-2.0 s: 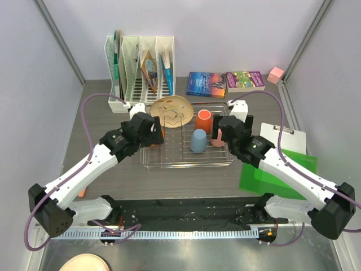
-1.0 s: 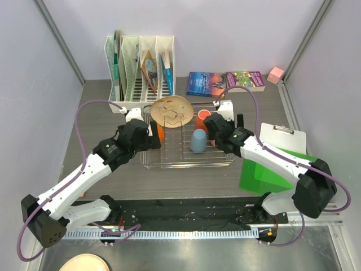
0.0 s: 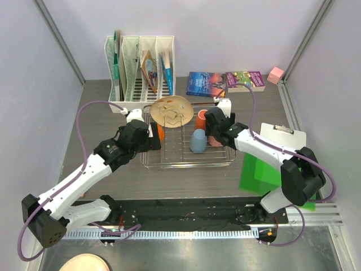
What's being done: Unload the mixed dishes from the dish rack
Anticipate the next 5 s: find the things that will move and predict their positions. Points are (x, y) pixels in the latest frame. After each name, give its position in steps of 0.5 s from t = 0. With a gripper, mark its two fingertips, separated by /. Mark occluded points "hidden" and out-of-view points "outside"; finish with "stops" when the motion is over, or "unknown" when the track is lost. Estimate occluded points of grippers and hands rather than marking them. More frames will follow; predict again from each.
pink cup: (215, 136) (216, 136) (216, 121) (191, 108) (182, 108) (180, 111) (179, 112) (167, 106) (126, 104) (118, 118) (122, 123)
robot's left gripper: (138, 142)/(159, 140) (138, 142)/(159, 140) (140, 142)/(160, 139) (148, 126)/(163, 126) (167, 118)/(173, 114) (170, 114)/(174, 112) (175, 115)/(176, 114) (171, 112)/(171, 112) (126, 91)/(126, 91) (126, 118)/(126, 117) (131, 118)/(132, 118)
robot's right gripper: (211, 129)/(226, 129) (213, 128)/(227, 129) (217, 114)/(232, 116) (197, 102)/(204, 105) (191, 103)/(193, 106) (189, 104)/(191, 108) (186, 106)/(188, 109) (187, 109)/(196, 115) (216, 108)/(234, 116) (217, 118)/(236, 125) (215, 124)/(234, 129)

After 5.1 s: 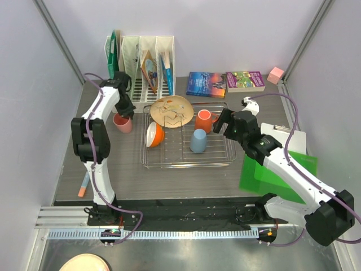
orange bowl with white inside: (155, 134) (155, 134) (155, 134) (155, 134) (155, 134) (155, 134) (156, 139) (159, 142) (158, 138) (156, 131) (156, 120)
robot's left gripper: (130, 119)/(131, 119) (125, 116)/(133, 111) (141, 115)/(151, 113) (146, 135)/(156, 134) (152, 136)/(159, 135) (157, 136)/(159, 136) (161, 138)/(163, 138) (162, 139)/(163, 139) (157, 134)/(158, 133) (155, 126)/(156, 126) (165, 114)/(165, 114)

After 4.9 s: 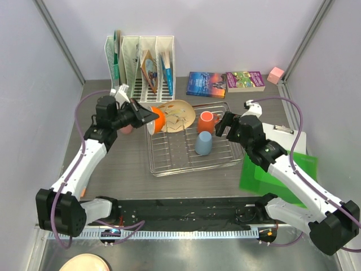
orange bowl with white inside: (156, 120) hidden (161, 129) (139, 122) (97, 129) (94, 130) (92, 135) stops
robot's left gripper: (158, 116)/(158, 116) (171, 119)/(172, 119) (174, 144)/(175, 144) (152, 128)/(153, 128) (108, 124)/(109, 124) (103, 125)/(103, 125) (101, 131)/(102, 131) (100, 128)/(104, 125) (99, 107)/(112, 98) (153, 121)/(173, 123) (153, 133)/(173, 135)
robot's right gripper: (216, 126)/(235, 130) (218, 116)/(238, 121) (213, 115)/(233, 119) (210, 118)/(230, 121) (210, 123)/(228, 127) (208, 127)/(226, 131) (208, 128)/(226, 132) (208, 129)/(227, 133) (208, 128)/(226, 132) (211, 127)/(229, 130) (197, 135)/(217, 134)

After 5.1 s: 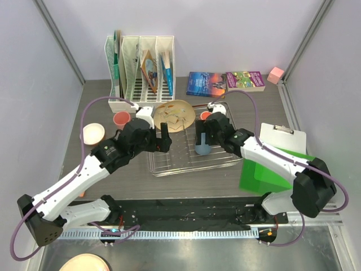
blue cup: (204, 143) (203, 143) (201, 137) (195, 127) (190, 122) (183, 128) (178, 126) (172, 123) (124, 111) (120, 103) (119, 110)
robot's left gripper: (151, 138)/(171, 140) (151, 143)/(170, 145) (151, 143)/(170, 145) (161, 141)/(178, 143) (169, 135)/(179, 138) (172, 132)/(181, 136) (177, 135)/(180, 136) (175, 129)/(176, 129) (132, 112)/(132, 112) (127, 100)/(128, 100) (125, 108)/(126, 108)
robot's right gripper: (196, 138)/(216, 136) (197, 139)/(211, 138) (198, 133)/(212, 132) (194, 124)/(205, 124) (195, 118)/(200, 119) (190, 124)/(192, 125) (188, 127)/(190, 128) (189, 127)/(197, 128) (206, 123)/(221, 126) (209, 126)/(225, 130) (210, 129)/(227, 132)

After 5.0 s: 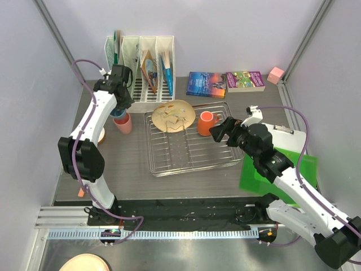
orange mug: (207, 124) (207, 124) (207, 124) (207, 124) (207, 124) (207, 124) (207, 124) (208, 124) (210, 124) (206, 130) (204, 133)
robot's left gripper: (125, 108)/(126, 108) (126, 113)/(129, 112) (122, 105)/(131, 100) (153, 123)/(164, 122) (158, 142)/(169, 142) (161, 144)/(171, 144) (160, 147)/(171, 146) (161, 148)/(172, 147) (161, 148)/(172, 147) (164, 144)/(173, 142) (168, 134)/(181, 131)
robot's right gripper: (210, 129)/(227, 132) (210, 131)/(226, 133) (209, 131)/(226, 134) (210, 127)/(227, 131) (200, 115)/(218, 118) (200, 114)/(217, 116) (200, 117)/(216, 118) (202, 117)/(217, 118) (205, 115)/(221, 117) (201, 123)/(214, 126) (210, 119)/(215, 125)

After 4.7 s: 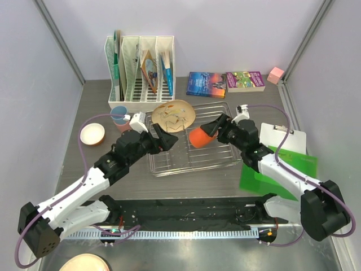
orange mug: (203, 135) (205, 131) (206, 130) (205, 131) (205, 131) (196, 131) (187, 132) (205, 153) (214, 168) (214, 181) (212, 185)
robot's left gripper: (163, 140)/(177, 137) (175, 133)/(186, 130) (187, 131)/(195, 128) (199, 133)/(205, 131) (204, 133)/(205, 133) (202, 127)/(203, 127) (189, 133)/(189, 134) (210, 161)/(211, 162) (217, 185)/(218, 186) (218, 192)/(218, 193) (214, 191)/(215, 193)
robot's right gripper: (202, 126)/(212, 130) (212, 119)/(214, 125) (211, 120)/(210, 125) (209, 122)/(208, 127) (209, 123)/(208, 128) (214, 110)/(223, 116) (243, 117)/(256, 128) (242, 122)/(257, 133) (242, 123)/(257, 134) stops

